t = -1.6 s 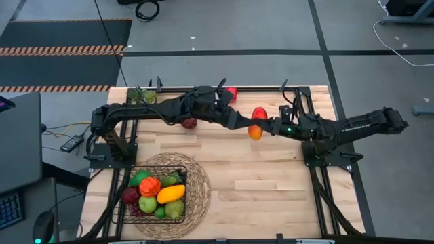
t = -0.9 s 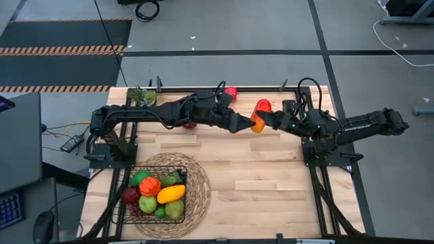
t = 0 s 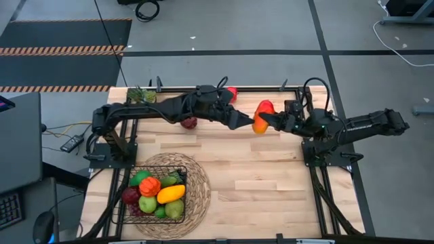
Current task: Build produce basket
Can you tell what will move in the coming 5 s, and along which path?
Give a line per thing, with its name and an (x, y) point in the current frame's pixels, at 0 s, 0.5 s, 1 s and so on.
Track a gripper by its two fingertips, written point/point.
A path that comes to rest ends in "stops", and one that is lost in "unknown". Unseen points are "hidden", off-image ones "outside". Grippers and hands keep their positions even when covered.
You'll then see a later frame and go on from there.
red-orange mango: (262, 117) (260, 116) (258, 115) (257, 115) (254, 112) (247, 100) (237, 97) (219, 107) (189, 148) (169, 171) (150, 195)
robot's left gripper: (249, 118)/(254, 122) (250, 118)/(257, 122) (252, 115)/(258, 119) (254, 119)/(261, 122) (255, 116)/(260, 118) (248, 112)/(254, 115) (239, 97)/(244, 100) (217, 113)/(223, 117) (181, 150)/(188, 158) (150, 181)/(156, 192) (127, 199)/(136, 212)
robot's right gripper: (258, 113)/(255, 112) (254, 112)/(251, 111) (253, 111)/(249, 111) (250, 109)/(247, 110) (250, 114)/(245, 113) (246, 118)/(243, 116) (244, 128)/(243, 126) (245, 127)/(244, 125) (245, 128)/(244, 125) (245, 131)/(243, 129) (245, 133)/(243, 130)

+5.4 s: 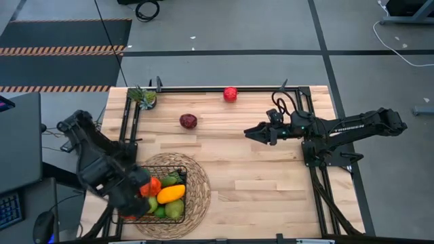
dark red apple: (189, 121) (189, 121) (189, 121) (189, 121) (189, 121) (189, 120) (190, 119) (191, 116) (192, 112) (196, 114) (208, 113)
robot's left gripper: (133, 195)/(144, 208) (165, 142)/(177, 153) (185, 117)/(194, 126) (192, 117)/(196, 129) (197, 110)/(198, 120) (189, 112)/(189, 123) (187, 116)/(185, 128) (191, 112)/(188, 125) (189, 109)/(189, 121) (190, 111)/(193, 122) (199, 111)/(202, 117)

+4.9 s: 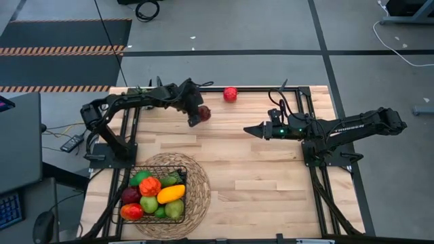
dark red apple: (202, 113) (230, 115) (248, 119) (255, 121) (250, 138) (241, 155) (237, 160) (237, 160) (237, 160) (237, 160) (233, 161)
robot's left gripper: (198, 109)/(201, 116) (204, 118)/(206, 124) (205, 122)/(208, 128) (207, 131)/(210, 137) (205, 120)/(209, 126) (204, 119)/(208, 125) (212, 123)/(216, 128) (224, 138)/(229, 144) (236, 150)/(243, 159) (239, 148)/(242, 162) (237, 152)/(240, 166)
robot's right gripper: (244, 128)/(245, 130) (243, 131)/(245, 131) (248, 137)/(253, 135) (254, 120)/(262, 110) (248, 125)/(260, 123) (245, 127)/(257, 126) (239, 129)/(247, 127) (249, 160)/(254, 152) (268, 159)/(274, 149) (276, 147)/(282, 141) (276, 146)/(283, 141)

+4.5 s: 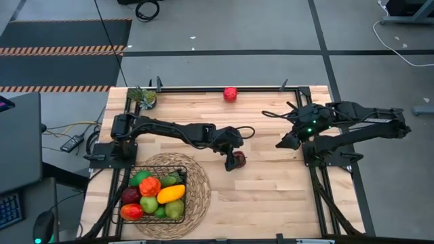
dark red apple: (237, 160) (233, 161) (229, 162) (223, 164) (207, 172) (182, 192) (163, 205) (160, 209) stops
robot's left gripper: (239, 148)/(242, 162) (237, 152)/(240, 166) (237, 156)/(240, 170) (225, 155)/(227, 167) (208, 159)/(211, 172) (185, 184)/(188, 198) (158, 185)/(165, 202) (158, 188)/(166, 205) (196, 133)/(208, 145) (204, 99)/(217, 107) (221, 86)/(234, 91)
robot's right gripper: (276, 147)/(282, 141) (276, 146)/(283, 141) (276, 145)/(282, 140) (275, 144)/(282, 138) (274, 142)/(280, 135) (274, 143)/(279, 135) (274, 143)/(279, 135) (274, 143)/(279, 134) (269, 137)/(274, 129) (266, 134)/(273, 128) (254, 135)/(262, 131)

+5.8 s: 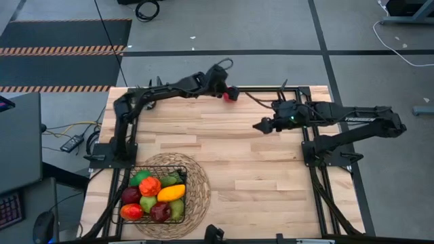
red pomegranate: (230, 94) (230, 94) (230, 94) (230, 94) (230, 95) (227, 97) (222, 101) (217, 105) (220, 94) (224, 79) (224, 71)
robot's left gripper: (227, 90)/(238, 93) (212, 68)/(224, 72) (205, 78)/(217, 84) (208, 91)/(220, 96) (209, 93)/(221, 97) (210, 96)/(222, 101) (210, 96)/(222, 101) (205, 97)/(217, 103) (195, 100)/(209, 106) (197, 75)/(208, 87) (211, 69)/(220, 86)
robot's right gripper: (253, 127)/(263, 125) (232, 111)/(242, 110) (224, 95)/(236, 94) (226, 89)/(238, 89) (227, 89)/(239, 89) (224, 96)/(235, 96) (219, 99)/(231, 100) (215, 104)/(221, 104) (218, 95)/(224, 96) (228, 80)/(231, 81) (230, 72)/(231, 74)

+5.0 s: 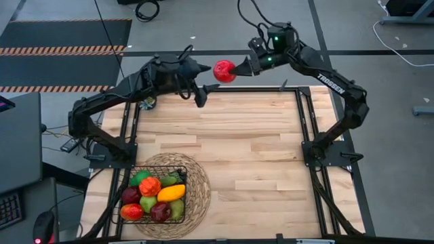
red pomegranate: (224, 71) (223, 71) (222, 71) (222, 70) (222, 69) (223, 72) (210, 93) (184, 120) (156, 147) (144, 167) (134, 184)
small orange pumpkin: (150, 186) (150, 186) (150, 186) (150, 186) (150, 186) (150, 186) (150, 186) (150, 186) (150, 186) (144, 192) (140, 197)
light green apple: (149, 203) (149, 203) (149, 203) (149, 203) (149, 203) (149, 203) (149, 203) (149, 203) (149, 203) (146, 208) (144, 211)
robot's left gripper: (211, 69)/(220, 86) (213, 69)/(223, 81) (208, 64)/(219, 75) (216, 69)/(226, 78) (218, 68)/(228, 76) (217, 69)/(225, 75) (203, 83)/(210, 90) (174, 132)/(180, 141) (150, 141)/(159, 149) (135, 172)/(147, 177) (122, 181)/(136, 185)
robot's right gripper: (230, 72)/(231, 74) (227, 75)/(228, 76) (228, 73)/(228, 73) (227, 75)/(227, 76) (226, 74)/(226, 75) (229, 72)/(229, 73) (237, 69)/(237, 70) (238, 71)/(238, 73) (234, 88)/(235, 88) (245, 105)/(245, 102) (254, 107)/(253, 102)

